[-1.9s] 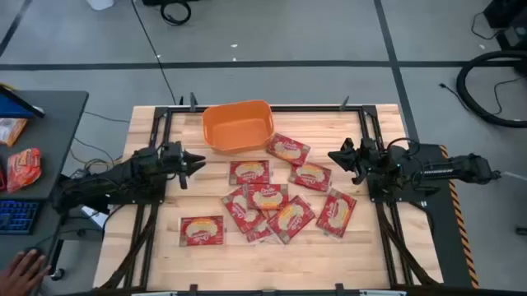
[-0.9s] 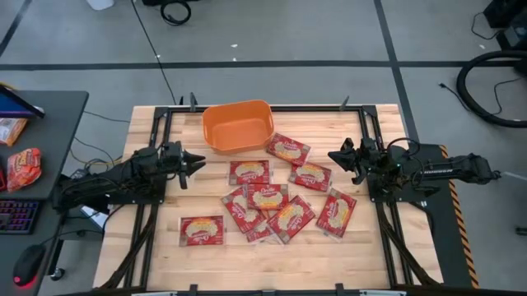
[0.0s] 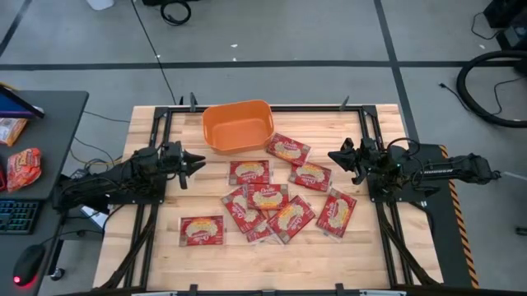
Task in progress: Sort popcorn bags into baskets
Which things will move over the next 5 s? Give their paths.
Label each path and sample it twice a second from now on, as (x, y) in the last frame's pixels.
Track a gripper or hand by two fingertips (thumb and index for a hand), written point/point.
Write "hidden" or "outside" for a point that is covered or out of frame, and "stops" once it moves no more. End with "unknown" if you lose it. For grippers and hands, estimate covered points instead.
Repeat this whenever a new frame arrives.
robot's left gripper: (206, 158)/(207, 162) (203, 148)/(204, 152) (200, 142)/(200, 144) (185, 129)/(181, 129) (212, 143)/(208, 145) (237, 197)/(237, 202) (235, 224)/(232, 234) (241, 210)/(236, 221) (240, 209)/(235, 218) (239, 210)/(234, 220) (239, 210)/(237, 216)
robot's right gripper: (328, 153)/(328, 153) (328, 153)/(328, 153) (328, 153)/(328, 153) (338, 136)/(338, 135) (342, 133)/(342, 133) (335, 136)/(335, 136) (334, 136)/(334, 136) (333, 138)/(332, 138) stops

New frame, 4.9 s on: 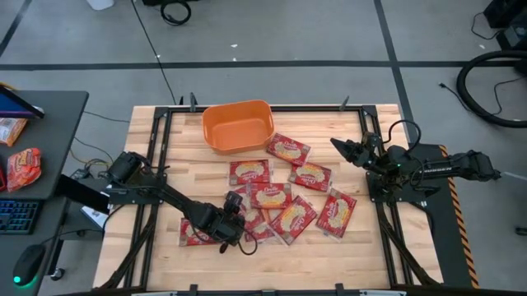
red popcorn bag: (245, 208) (244, 201) (243, 182) (241, 125) (233, 130) (229, 134) stops
red popcorn bag: (270, 196) (272, 191) (273, 187) stops
human hand: outside outside outside outside outside outside outside outside outside (18, 143)/(30, 148) (14, 134)/(24, 139)
robot's left gripper: (239, 210)/(237, 217) (238, 211)/(238, 211) (236, 182)/(236, 183) (237, 132)/(238, 132) (229, 134)/(230, 135) (230, 135)/(231, 137) (240, 135)/(242, 139) (256, 174)/(255, 181) (263, 188)/(259, 198) (259, 181)/(255, 191) (260, 178)/(257, 186)
robot's right gripper: (331, 139)/(331, 139) (330, 140)/(330, 140) (328, 141)/(328, 141) (326, 141)/(326, 141) (326, 141)/(326, 141) (326, 141)/(326, 141) (326, 142)/(326, 142) (325, 145)/(325, 144) stops

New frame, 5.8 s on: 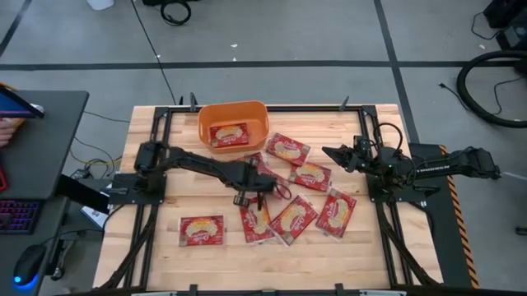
red popcorn bag: (268, 182) (254, 153) (242, 135) (232, 132) stops
robot's left gripper: (252, 179)/(252, 180) (235, 152)/(235, 152) (221, 134)/(221, 134) (219, 132)/(220, 133) (236, 149)/(237, 154) (248, 166)/(248, 175) (247, 169)/(249, 181) (247, 169)/(249, 181) (247, 171)/(249, 181) (247, 174)/(248, 176) (243, 174)/(244, 175)

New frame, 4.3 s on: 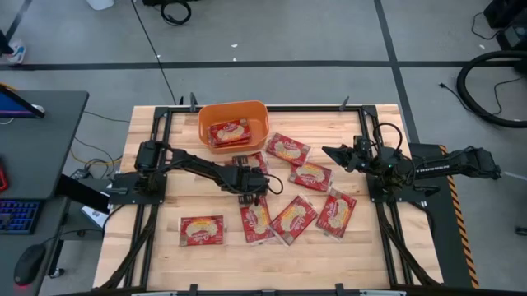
red popcorn bag: (245, 167) (244, 165) (242, 151) (238, 125) (232, 128) stops
robot's left gripper: (248, 173)/(249, 179) (246, 178)/(246, 179) (234, 156)/(235, 157) (232, 126)/(232, 127) (233, 135)/(233, 136) (230, 134)/(231, 143) (243, 179)/(244, 188) (227, 215)/(227, 224) (200, 239)/(201, 248) (188, 247)/(190, 256) (200, 244)/(201, 252)

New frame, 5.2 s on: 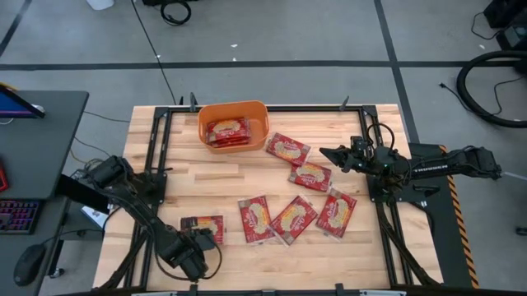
red popcorn bag: (202, 230) (202, 230) (202, 226) (209, 204) (230, 144) (233, 128) (229, 126) stops
robot's left gripper: (200, 241)/(201, 252) (196, 238)/(198, 248) (196, 239)/(197, 241) (201, 212)/(201, 212) (225, 150)/(225, 150) (232, 127)/(232, 127) (227, 126)/(229, 132) (244, 166)/(245, 174) (244, 179)/(247, 186) (235, 174)/(238, 181) (238, 163)/(240, 171)
robot's right gripper: (320, 149)/(320, 148) (320, 148)/(320, 148) (320, 148)/(320, 148) (320, 146)/(320, 146) (322, 142)/(322, 141) (324, 139)/(324, 139) (320, 146)/(320, 146) (311, 162)/(311, 161) (312, 186)/(312, 180) (306, 191)/(307, 184) (306, 190)/(307, 183)

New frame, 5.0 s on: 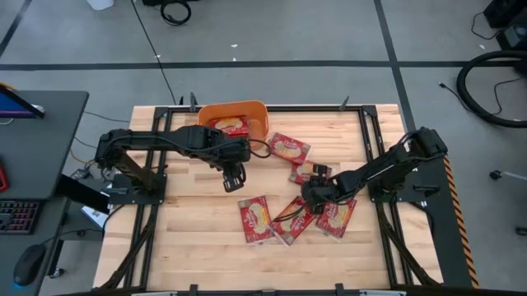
red popcorn bag: (310, 175) (308, 175) (299, 188) (296, 199) (295, 195) (294, 193) (293, 192) (290, 198) stops
robot's left gripper: (238, 163)/(240, 171) (247, 167)/(249, 175) (264, 175)/(264, 185) (274, 183)/(275, 196) (264, 180)/(265, 192) (259, 168)/(260, 178) (258, 169)/(259, 179) (268, 179)/(268, 189) (274, 187)/(274, 200) (273, 187)/(273, 202) (269, 195)/(269, 196)
robot's right gripper: (306, 189)/(307, 183) (306, 187)/(306, 186) (297, 193)/(297, 193) (293, 193)/(293, 193) (303, 210)/(302, 204) (308, 212)/(306, 202) (308, 208)/(307, 203) (306, 210)/(306, 210) (302, 204)/(302, 204) (297, 201)/(297, 201) (292, 199)/(293, 199)

